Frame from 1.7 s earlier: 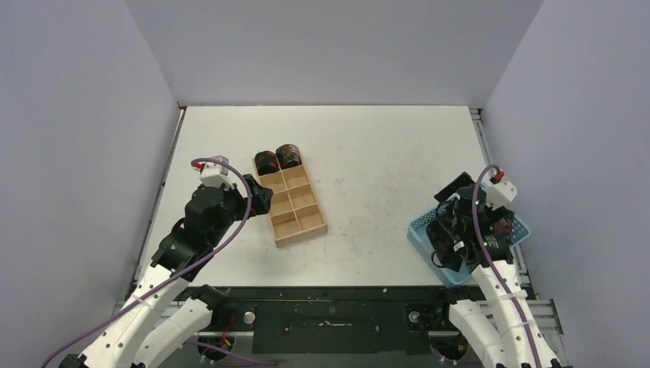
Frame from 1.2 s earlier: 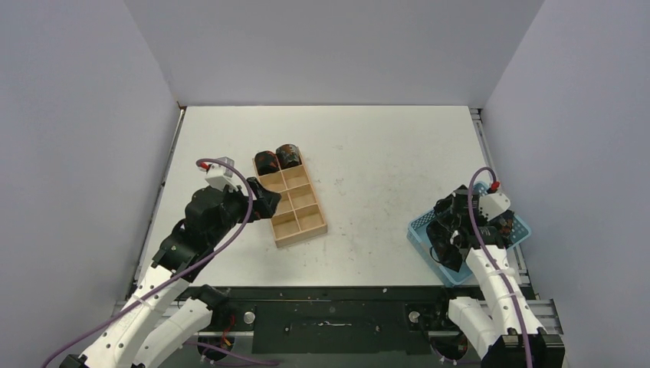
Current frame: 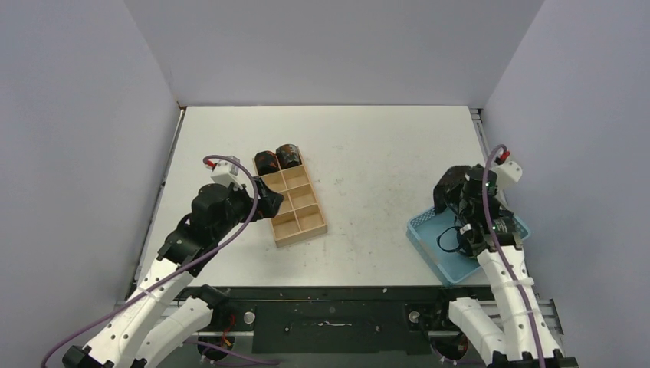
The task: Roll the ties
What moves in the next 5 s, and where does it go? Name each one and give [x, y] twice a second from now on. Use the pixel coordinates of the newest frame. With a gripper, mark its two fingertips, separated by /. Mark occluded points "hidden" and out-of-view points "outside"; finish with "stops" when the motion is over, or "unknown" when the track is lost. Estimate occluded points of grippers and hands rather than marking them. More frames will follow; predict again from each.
dark brown patterned tie: [450, 188] [385, 143] [336, 214] [354, 210] [365, 216] stops
wooden compartment tray: [290, 197] [290, 197] [290, 197] [290, 197] [290, 197] [282, 173] [273, 161] stops
rolled dark red tie: [266, 162] [266, 162] [266, 162] [266, 162] [266, 162] [256, 141] [248, 131] stops
rolled dark multicoloured tie: [288, 156] [288, 156] [288, 156] [288, 156] [288, 156] [277, 134] [268, 123] stops
blue plastic basket: [468, 233] [468, 233] [468, 233] [468, 233] [468, 233] [468, 233] [468, 233] [461, 217] [452, 196] [448, 186] [448, 186]
pile of dark patterned ties: [484, 224] [484, 224] [484, 224] [484, 224] [484, 224] [484, 224] [484, 224] [476, 210] [464, 191] [459, 182] [459, 182]
robot's left gripper: [256, 199]/[282, 195] [244, 197]/[272, 191] [241, 202]/[269, 195] [248, 216]/[274, 209] [264, 212]/[272, 209] [260, 184]/[260, 184] [240, 170]/[260, 160] [266, 188]/[290, 180] [271, 218]/[294, 212] [284, 218]/[310, 219] [342, 215]/[357, 241]
robot's right gripper: [456, 183]/[459, 185] [390, 142]/[394, 142] [369, 204]/[372, 203] [381, 189]/[385, 189] [358, 205]/[383, 200] [365, 204]/[390, 202] [416, 183]/[442, 195] [422, 204]/[440, 212] [414, 178]/[419, 179] [401, 159]/[426, 168] [402, 194]/[425, 204]

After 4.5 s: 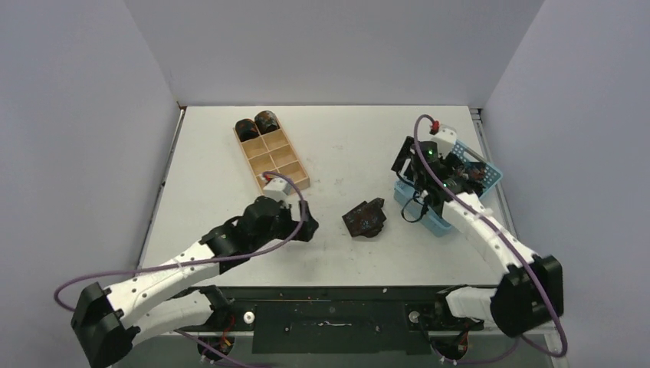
dark brown patterned tie: [365, 219] [365, 219] [367, 221] [336, 219] [306, 234] [303, 236] [304, 237] [319, 253] [332, 269] [338, 281] [340, 276]
robot's left gripper: [291, 219]/[317, 223] [346, 214]/[359, 240] [371, 203]/[380, 227] [336, 222]/[337, 223] [304, 234]/[310, 236] [288, 227]/[306, 232] [260, 232]/[279, 228] [257, 237]/[278, 233] [287, 242]/[308, 241] [323, 257]/[339, 257] [336, 259]/[336, 259]
robot's right gripper: [402, 160]/[427, 170] [401, 195]/[424, 206] [402, 201]/[424, 211] [395, 195]/[417, 204] [347, 217]/[366, 219] [327, 221]/[346, 220] [301, 233]/[310, 231] [329, 257]/[333, 254] [334, 262]/[336, 260] [341, 275]/[343, 273] [343, 273]/[345, 271]

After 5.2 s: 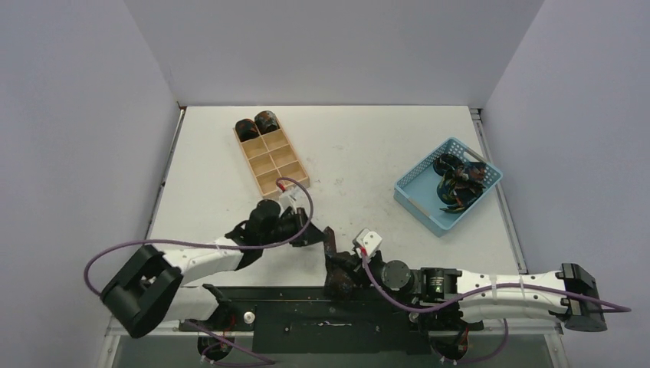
dark brown patterned tie: [339, 271] [360, 213] hidden [346, 228] hidden [343, 231] [347, 231] [345, 233] [342, 235] [336, 238] [332, 239]
robot's left gripper: [327, 237]/[327, 237] [282, 194]/[297, 191] [258, 200]/[275, 195] [228, 215]/[245, 205] [229, 213]/[248, 203] [303, 226]/[329, 239] [325, 222]/[346, 243] [327, 229]/[339, 240] [318, 238]/[320, 239] [313, 241]/[315, 242] [313, 241]/[316, 242]
robot's right gripper: [340, 263]/[342, 261] [385, 187]/[389, 186] [369, 179]/[372, 178] [318, 232]/[330, 217] [353, 201]/[381, 198] [367, 210]/[390, 215] [371, 213]/[393, 221] [369, 212]/[390, 220] [350, 220]/[371, 226] [353, 222]/[374, 229] [343, 229]/[363, 237]

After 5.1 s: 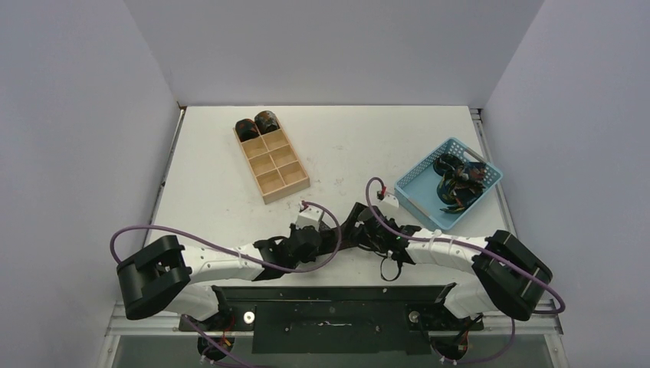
dark brown patterned tie: [331, 239] [325, 234] [322, 233] [322, 233] [324, 234] [327, 234] [331, 229] [350, 204] [353, 199] [346, 206] [343, 206]
robot's left gripper: [313, 242]/[316, 242] [310, 247]/[312, 248] [306, 249]/[308, 249] [306, 248]/[308, 248] [309, 250]/[311, 250] [310, 249]/[312, 249] [303, 242]/[314, 244] [282, 224]/[298, 230] [318, 190]/[334, 217] [334, 178]/[339, 199] [342, 175]/[342, 175]
robot's right gripper: [342, 228]/[361, 236] [338, 220]/[347, 223] [328, 220]/[346, 224] [341, 234]/[359, 238] [327, 225]/[343, 229] [340, 228]/[340, 228] [366, 202]/[367, 202] [383, 163]/[384, 163] [367, 150]/[368, 150] [359, 162]/[360, 161] [355, 163]/[356, 163]

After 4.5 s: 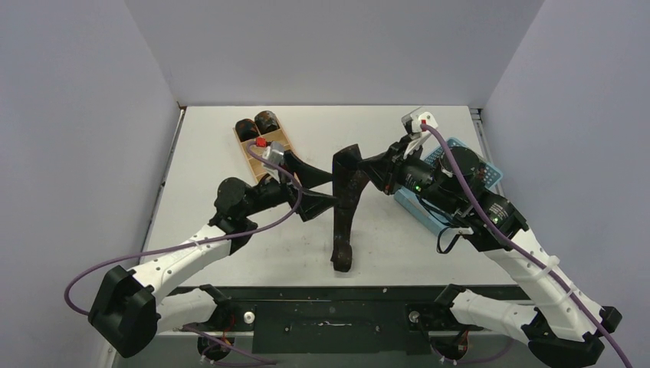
dark brown patterned tie: [345, 206] [343, 206] [345, 205] [346, 203] [346, 207] [346, 212] [346, 212] [340, 212] [333, 211] [336, 214] [342, 219]
robot's left gripper: [334, 177]/[339, 197] [342, 174]/[342, 174] [348, 168]/[348, 168] [351, 172]/[351, 172] [351, 157]/[357, 158] [331, 190]/[352, 201] [333, 247]/[356, 264] [327, 269]/[327, 269] [311, 281]/[311, 281] [301, 267]/[301, 267] [284, 234]/[284, 234]
robot's right gripper: [359, 162]/[360, 162] [355, 163]/[356, 162] [348, 155]/[356, 152] [372, 155]/[397, 155] [378, 201]/[398, 206] [352, 229]/[371, 230] [376, 210]/[395, 216] [352, 215]/[371, 218] [344, 182]/[360, 187] [341, 168]/[348, 170] [374, 187]/[379, 190]

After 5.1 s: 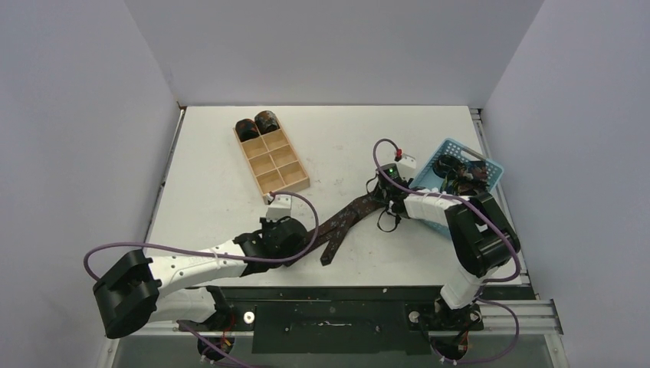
robot's left gripper: [280, 230]/[280, 230] [273, 224]/[273, 224] [272, 227]/[272, 227] [270, 231]/[270, 231] [269, 232]/[269, 232] [264, 236]/[264, 236] [261, 237]/[261, 237] [256, 235]/[256, 235] [237, 231]/[253, 223] [294, 227]/[310, 228] [310, 224]/[318, 225]
robot's right gripper: [377, 192]/[383, 195] [341, 199]/[360, 200] [317, 245]/[333, 240] [321, 254]/[331, 249] [338, 239]/[338, 239] [383, 191]/[385, 192] [363, 178]/[377, 180] [372, 194]/[379, 195] [374, 196]/[385, 198] [369, 201]/[381, 203] [371, 211]/[383, 213]

